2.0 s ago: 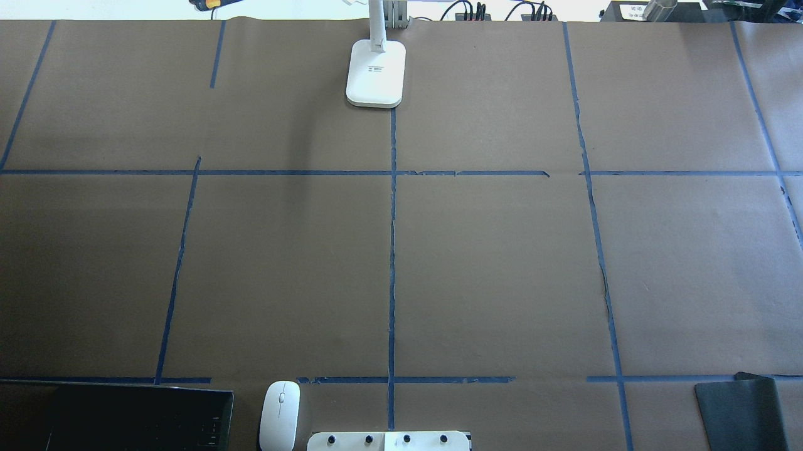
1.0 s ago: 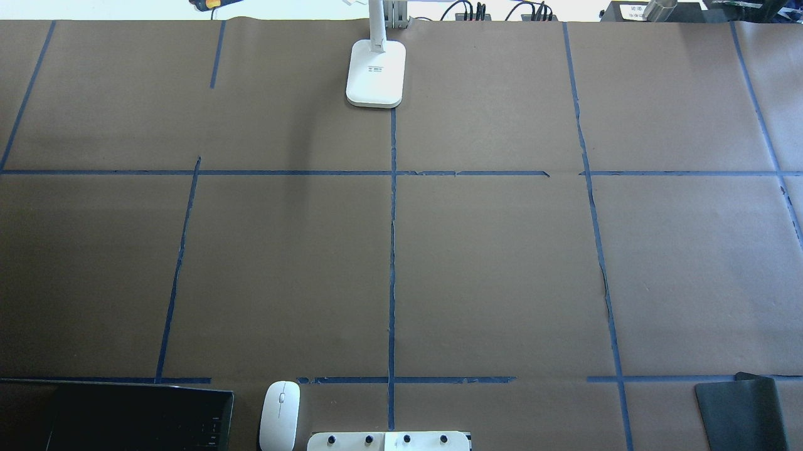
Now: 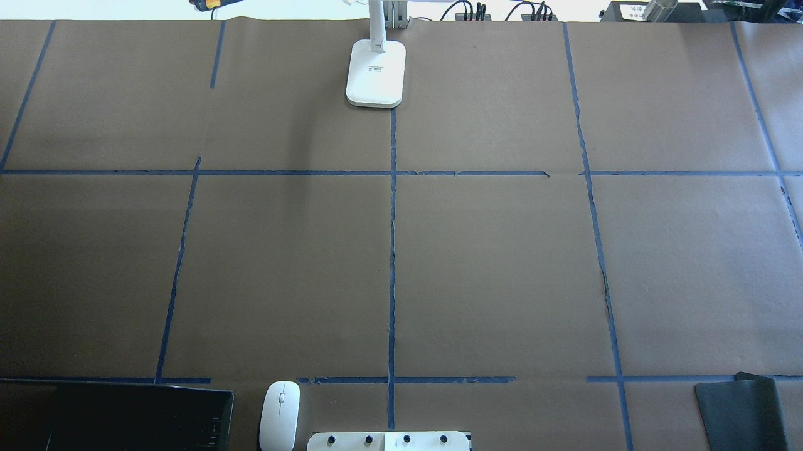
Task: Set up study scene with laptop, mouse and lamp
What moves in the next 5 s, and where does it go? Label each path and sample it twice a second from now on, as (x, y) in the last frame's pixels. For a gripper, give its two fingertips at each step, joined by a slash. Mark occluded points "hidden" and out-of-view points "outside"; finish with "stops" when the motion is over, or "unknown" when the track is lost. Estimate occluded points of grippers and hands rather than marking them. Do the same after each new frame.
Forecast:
grey laptop: (136, 426) (136, 426) (136, 426) (136, 426) (136, 426) (136, 425) (147, 404) (164, 373) (181, 342) (216, 287) (259, 219)
robot's left gripper: outside (72, 204)/(87, 253) (70, 278)/(59, 343) (72, 333)/(47, 399) (79, 356)/(52, 418) (87, 365)/(68, 410) (87, 379)/(85, 384) (97, 346)/(96, 350) (129, 277)/(128, 280) (177, 192)/(176, 195) (248, 127)/(247, 130)

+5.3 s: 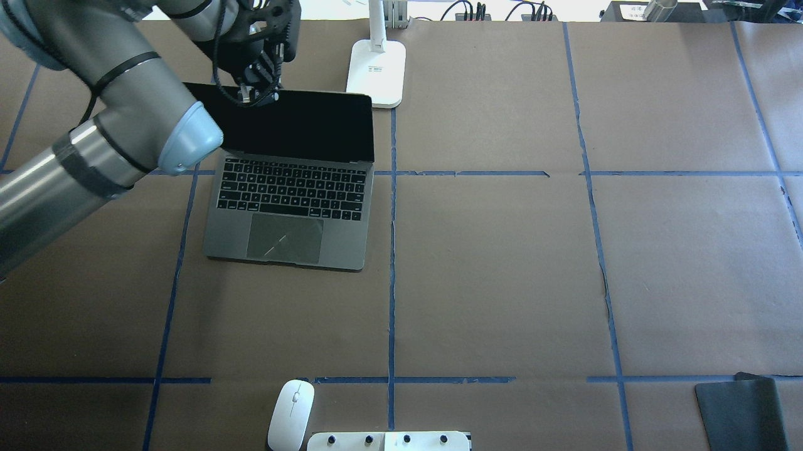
grey laptop: (287, 174) (303, 156) (306, 149) stops
robot's left gripper: (283, 100)/(283, 102) (304, 83)/(303, 86) (303, 76)/(303, 86) (265, 38)/(266, 75) (155, 39)/(159, 80) (62, 85)/(81, 115) outside/(14, 145) outside/(8, 151) stops
robot's right gripper: outside outside outside outside outside outside outside outside outside (795, 365)/outside (764, 381)/outside

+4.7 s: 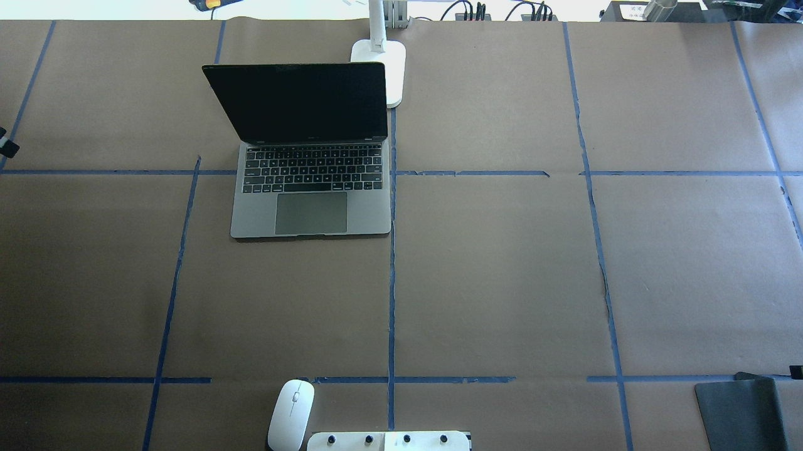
dark mouse pad: (741, 417) (741, 417) (740, 418) (734, 421) (710, 415) (659, 370) (587, 307) (488, 239) (441, 191) (435, 174) (438, 174)
robot's left gripper: outside/(12, 152) outside/(11, 152) outside/(10, 154) outside/(10, 154) outside/(10, 154) outside/(10, 153) outside/(11, 153) outside/(11, 153) outside/(12, 153) outside/(14, 152) outside/(35, 144)
robot's right gripper: (787, 371)/outside (755, 386)/(796, 388) (746, 394)/(784, 395) (750, 396)/(758, 396) (735, 387)/(736, 387) (685, 334)/(685, 334) (603, 269)/(603, 269) (495, 201)/(495, 202) (450, 149)/(451, 149) (446, 136)/(451, 138) (457, 126)/(488, 138)

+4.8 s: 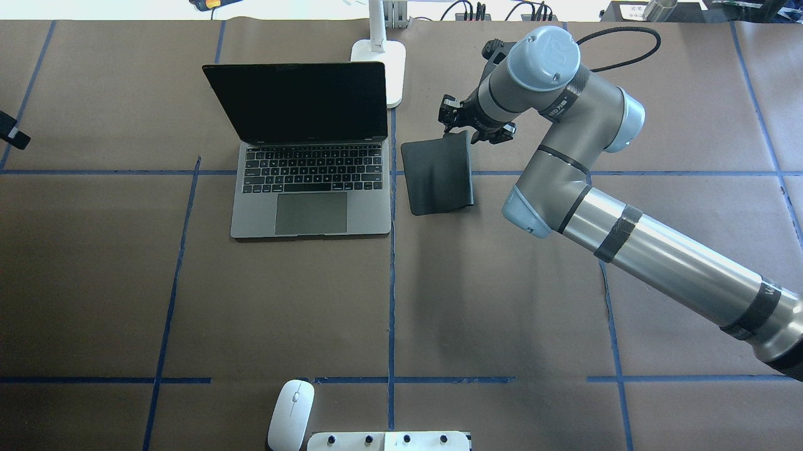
robot's left gripper: outside/(24, 143) (38, 151)/(81, 169) (121, 212)/(168, 232) (177, 289)/(228, 309) (209, 372)/(260, 391) (233, 431)/outside (256, 434)/outside (257, 419)/(307, 437) (256, 414)/(304, 432) (259, 415)/(307, 433) (263, 415)/(310, 432)
robot's right gripper: (449, 130)/(469, 139) (495, 120)/(536, 131) (594, 116)/(640, 117) (755, 160)/outside outside outside stops

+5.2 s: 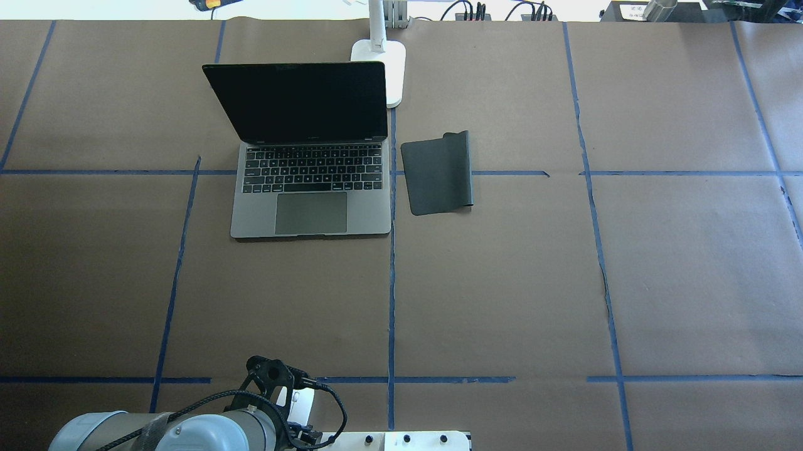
white computer mouse: (291, 416) (291, 416) (299, 380) (320, 316) (361, 267) (413, 221) (444, 183) (453, 168) stops
robot's left gripper: (265, 416)/(308, 431) (272, 417)/(304, 428) (279, 385)/(312, 395) (299, 321)/(333, 326) (344, 271)/(378, 273) (401, 227)/(434, 225) (432, 185)/(462, 181) (438, 174)/(467, 170) (432, 175)/(467, 172) (432, 169)/(477, 166) (409, 184)/(457, 183)

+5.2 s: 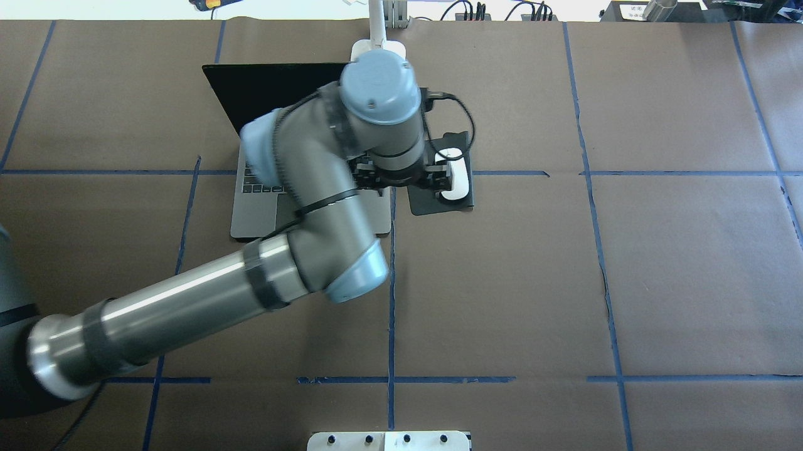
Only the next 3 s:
robot's left gripper: (382, 191)/(432, 193) (256, 186)/(305, 198) (91, 148)/(137, 169) outside outside outside outside

